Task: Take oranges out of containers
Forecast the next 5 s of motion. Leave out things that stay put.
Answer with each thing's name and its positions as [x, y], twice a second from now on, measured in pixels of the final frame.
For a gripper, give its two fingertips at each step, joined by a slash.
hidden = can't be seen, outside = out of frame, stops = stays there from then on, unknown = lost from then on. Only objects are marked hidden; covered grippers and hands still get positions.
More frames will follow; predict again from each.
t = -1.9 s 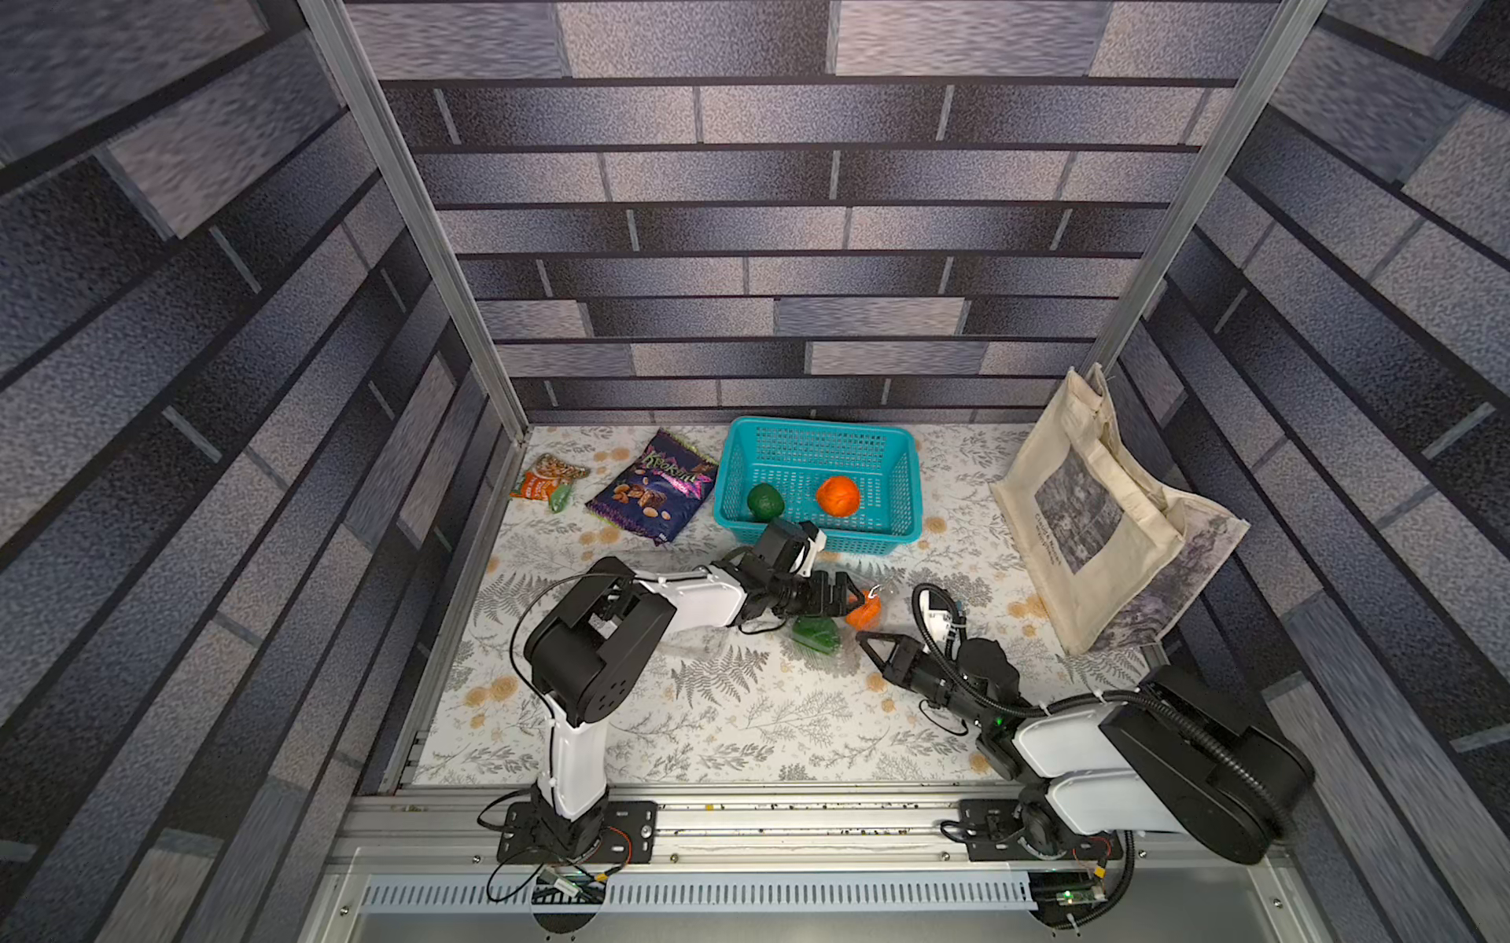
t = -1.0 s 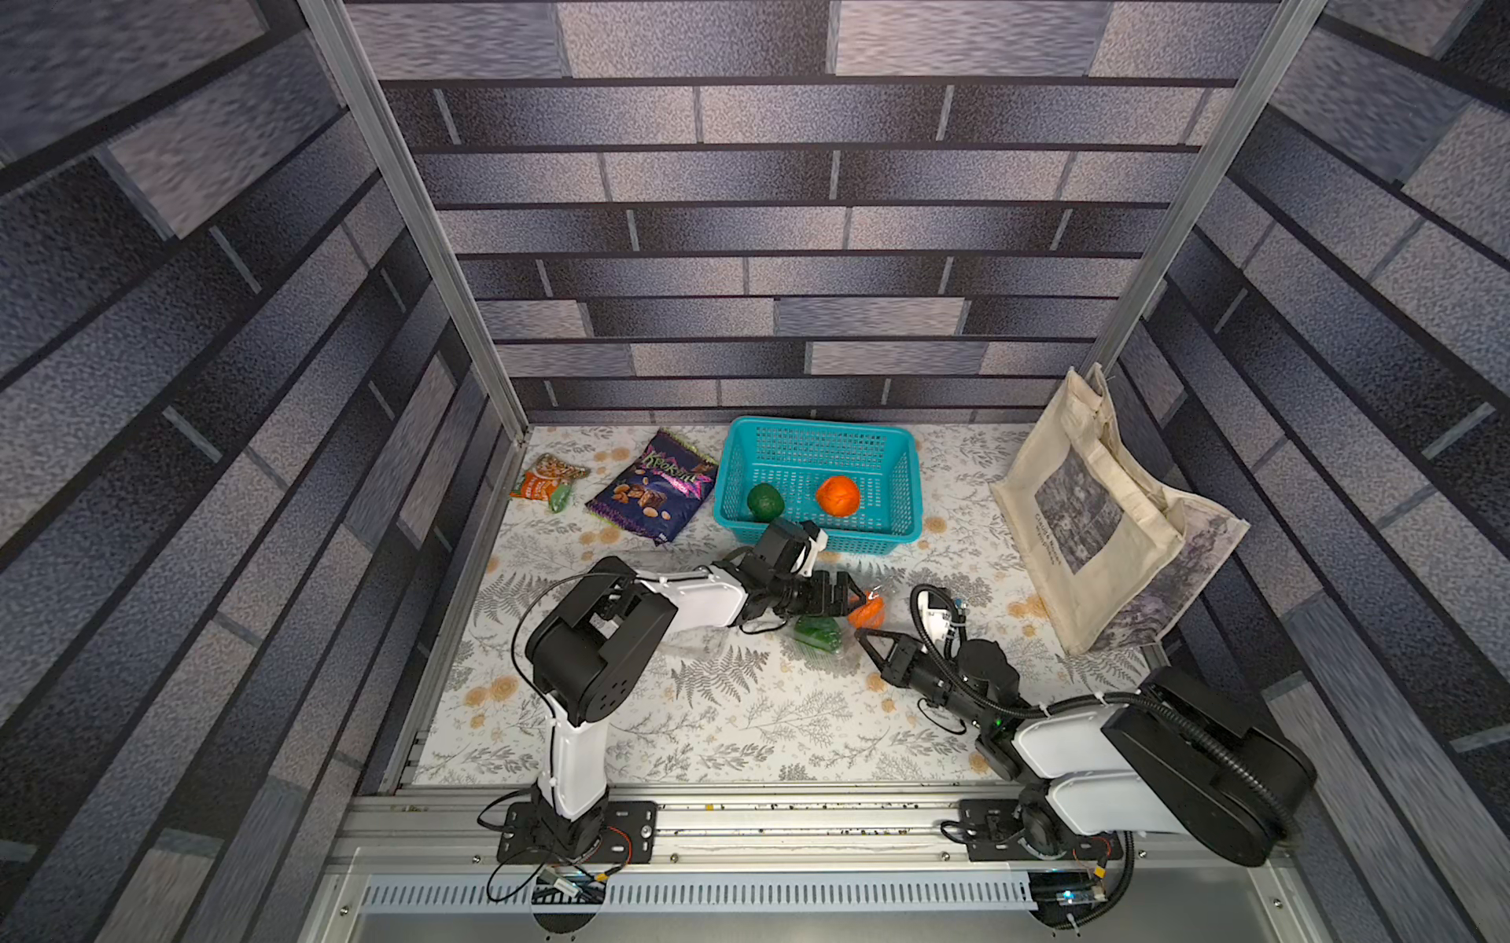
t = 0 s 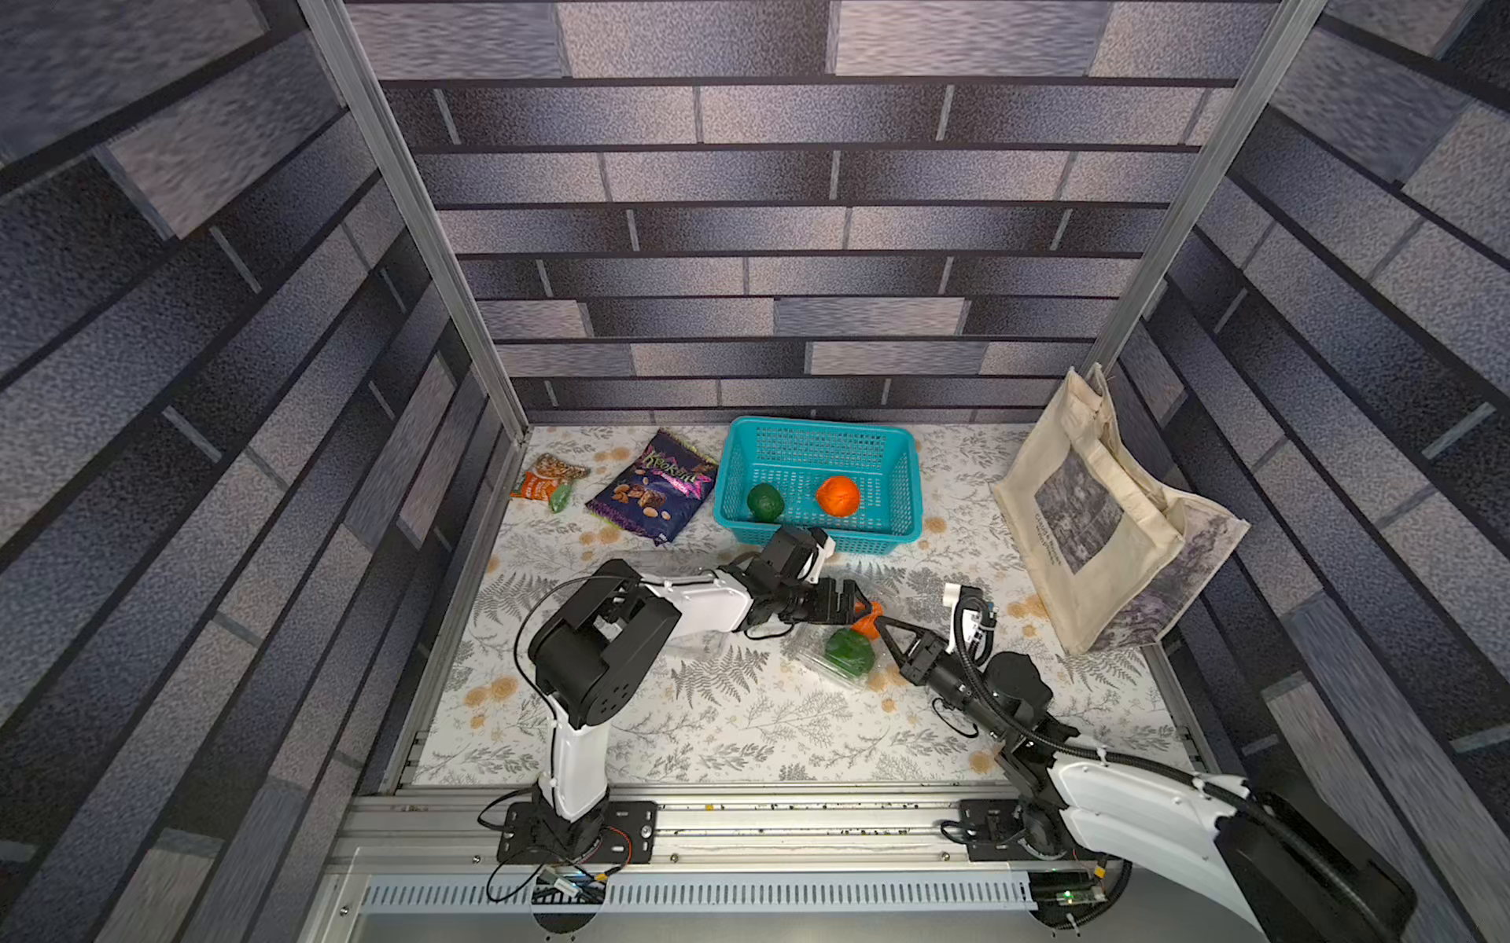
right gripper: [878, 618]/[882, 627] [906, 660]/[913, 672] [899, 658]/[906, 670] [893, 657]/[900, 669] [886, 655]/[894, 667] [884, 653]/[891, 665] [879, 646]/[886, 658] [872, 637]/[878, 649] [863, 629]/[868, 640] [855, 627]/[861, 639] [846, 625]/[855, 637]

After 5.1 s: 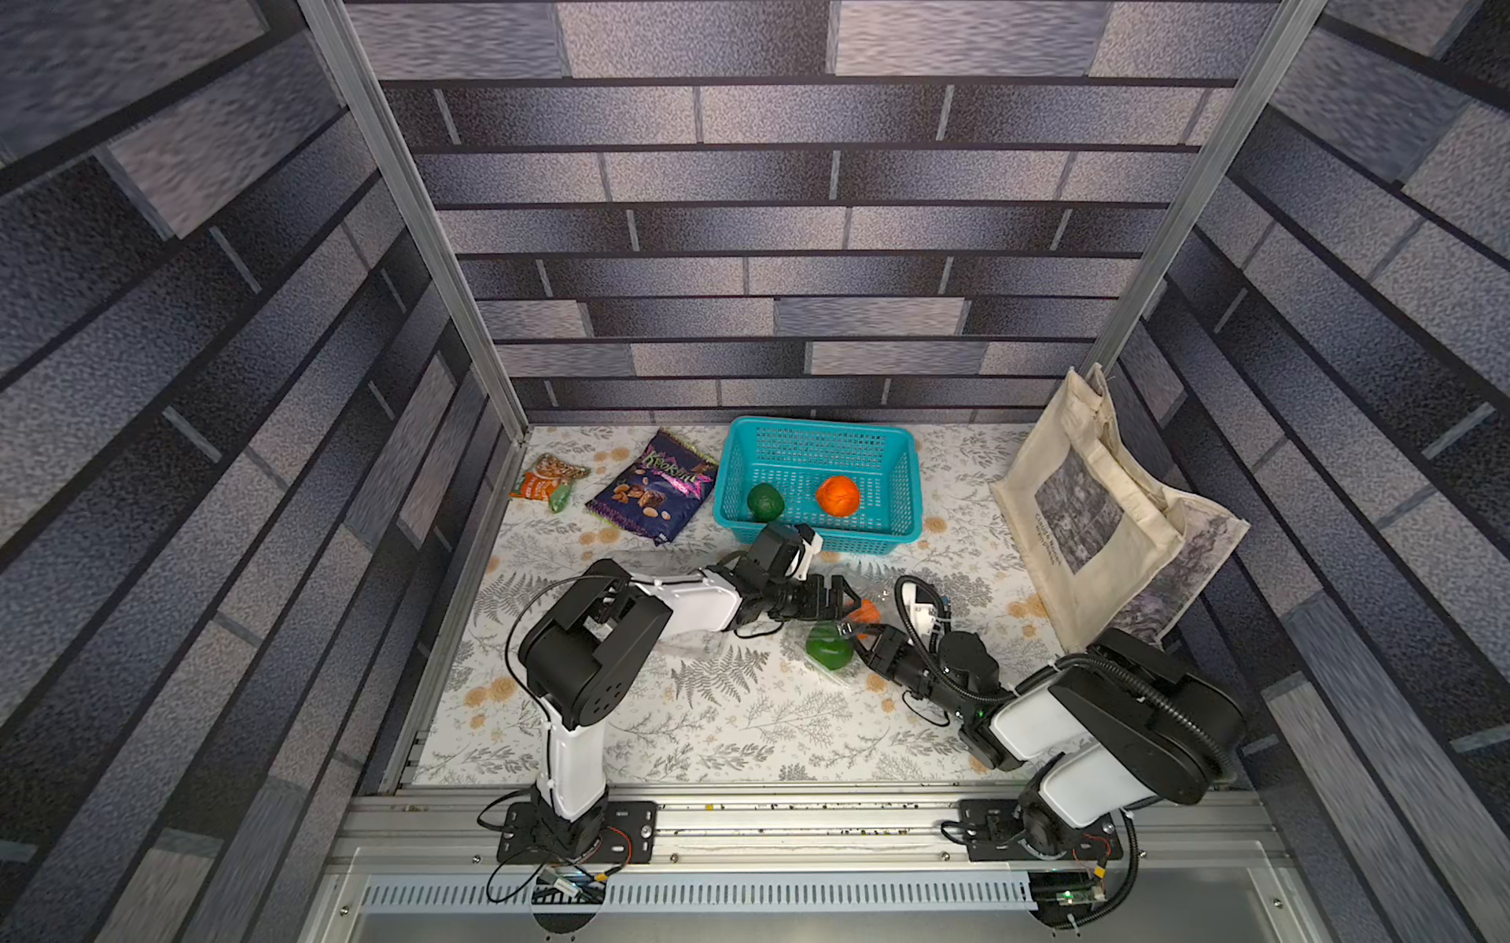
small orange: [864, 618] [854, 612] [848, 605] [845, 605] [830, 604] [814, 600] [806, 597] [802, 594] [798, 591] [794, 588] hidden
green citrus fruit: [828, 644] [824, 644] [827, 644] [836, 647] [821, 644] [803, 638] [801, 636] [800, 634] stops
clear plastic clamshell container: [842, 625] [838, 625] [838, 625] [836, 623] [823, 619] [810, 615] [806, 612] [804, 610] stops
left gripper: [859, 601]/[845, 613] [841, 601]/[829, 613] [836, 603]/[824, 615] [831, 604]/[820, 617] [822, 600]/[810, 616] [813, 596]/[801, 615] [810, 592]/[797, 613] [806, 589]/[793, 612] [798, 589]/[789, 611] [792, 596]/[774, 629] [807, 632]/[779, 666]
right gripper: [845, 625]/[854, 637] [847, 625]/[854, 637] [847, 619]/[852, 633] [866, 608]/[861, 632] [855, 601]/[853, 627] [836, 593]/[839, 620] [825, 584]/[830, 613] [821, 584]/[825, 612] [819, 598]/[820, 617] stops

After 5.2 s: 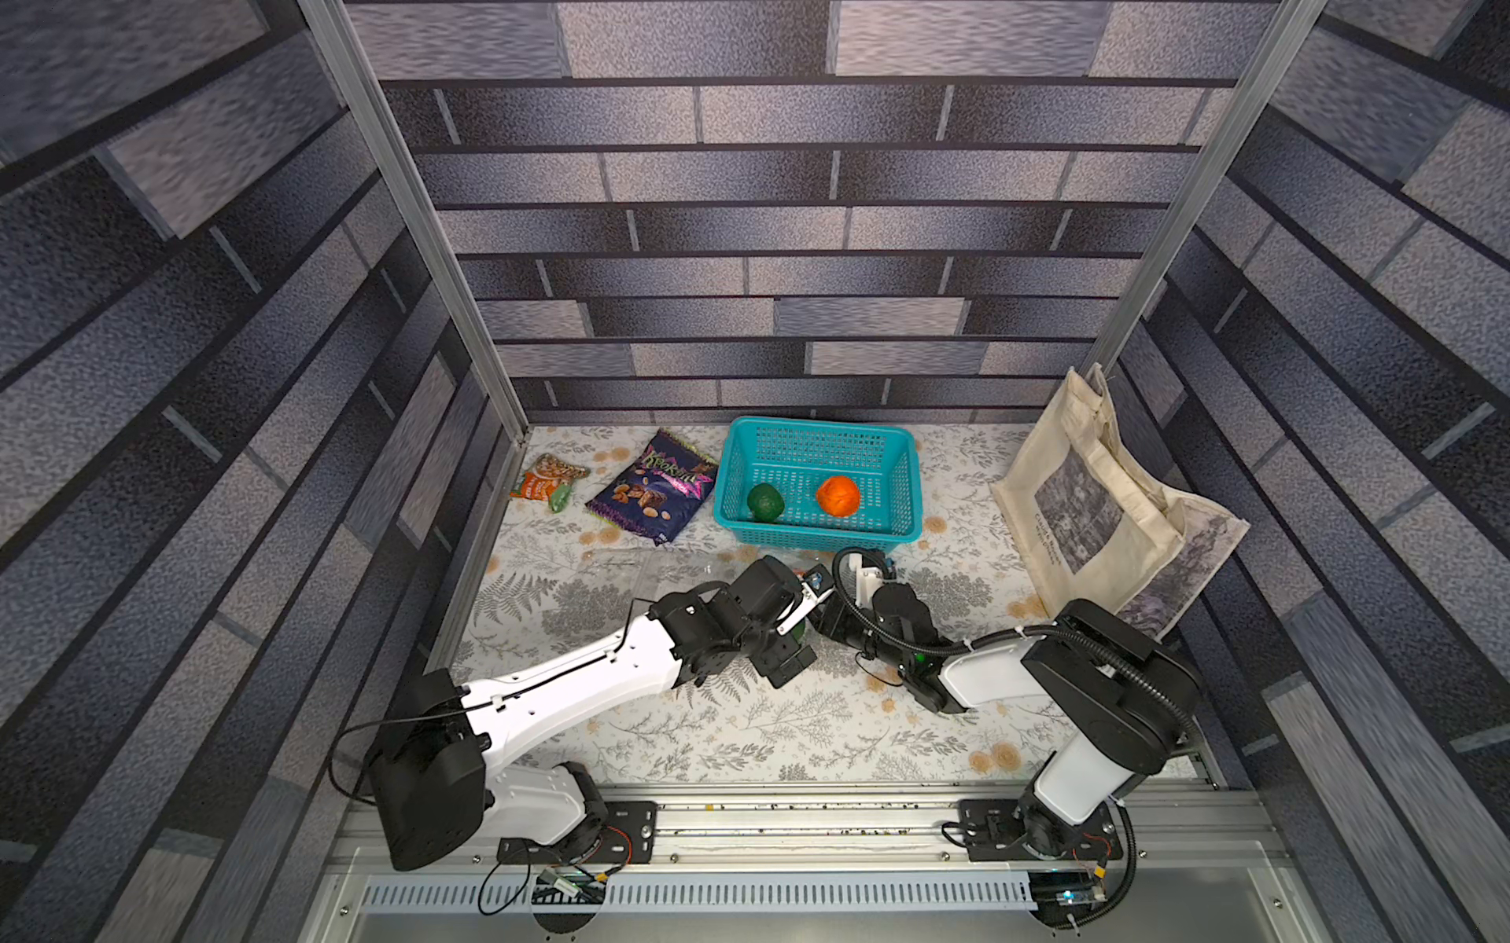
left gripper: [816, 653]/[786, 684] [816, 639]/[786, 667] [824, 620]/[799, 649] [819, 606]/[798, 639] [795, 601]/[776, 638] [772, 595]/[754, 637] [753, 589]/[738, 638] [742, 582]/[729, 640] [730, 579]/[719, 640] stops
right gripper: [812, 596]/[814, 615] [812, 596]/[814, 615] [820, 601]/[821, 618] [824, 605]/[825, 621] [819, 608]/[823, 624] [814, 611]/[820, 628] [817, 611]/[824, 630] [829, 607]/[838, 631] [812, 586]/[821, 616] [785, 588]/[793, 617] [776, 589]/[783, 620]

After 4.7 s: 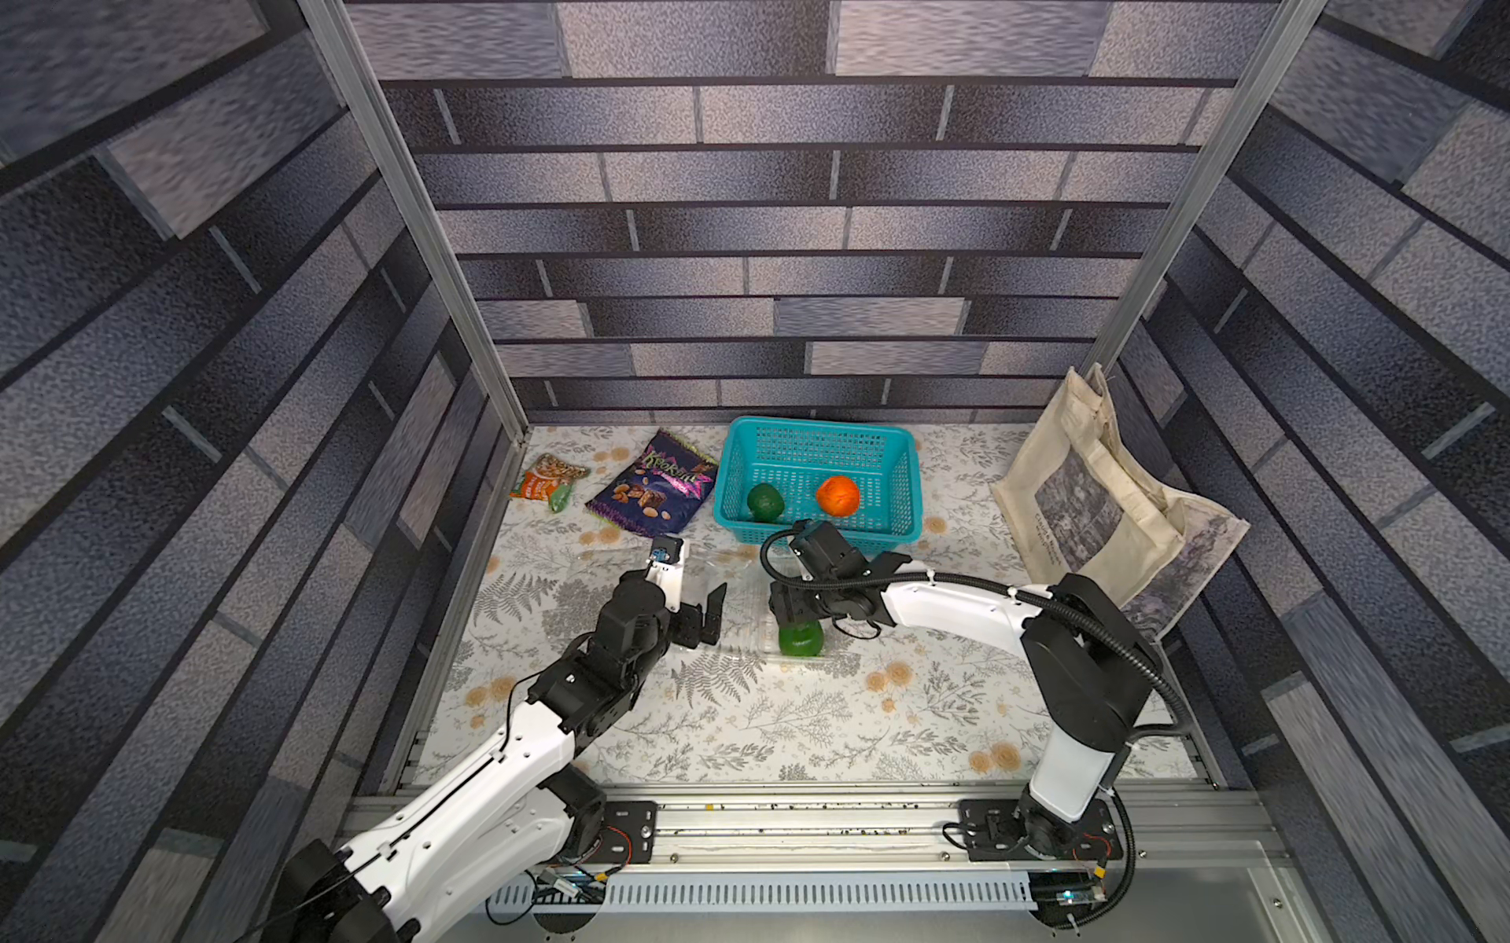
small orange: hidden hidden [797, 582] [800, 493] [792, 482] [781, 474] stops
right gripper: [774, 589]/[781, 618] [780, 583]/[787, 615] [788, 568]/[797, 604] [793, 486]/[802, 523] [785, 504]/[798, 537] [777, 587]/[798, 622] [787, 632]/[804, 670] [784, 623]/[802, 659] stops

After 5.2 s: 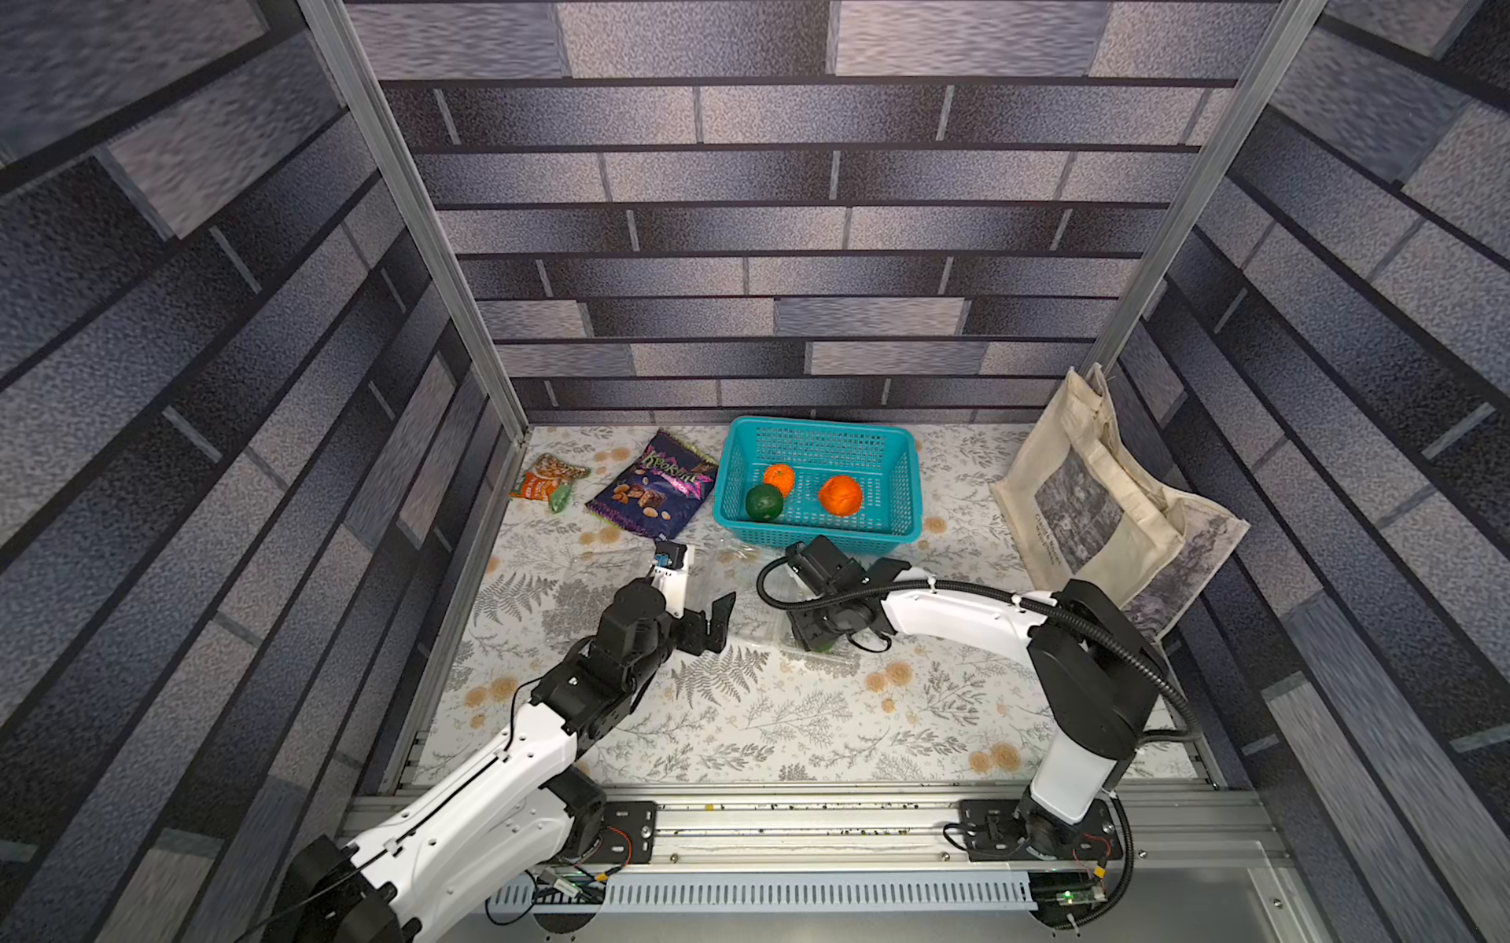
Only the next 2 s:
green citrus fruit: [814, 632] hidden [812, 478] [800, 490] [800, 490]
left gripper: [734, 592]/[720, 651] [734, 582]/[720, 641] [675, 557]/[676, 613] [611, 561]/[625, 608] [613, 544]/[625, 586]
right gripper: [790, 618]/[807, 651] [807, 526]/[823, 556] [809, 472]/[821, 505] [892, 555]/[903, 590] [948, 564]/[948, 595]

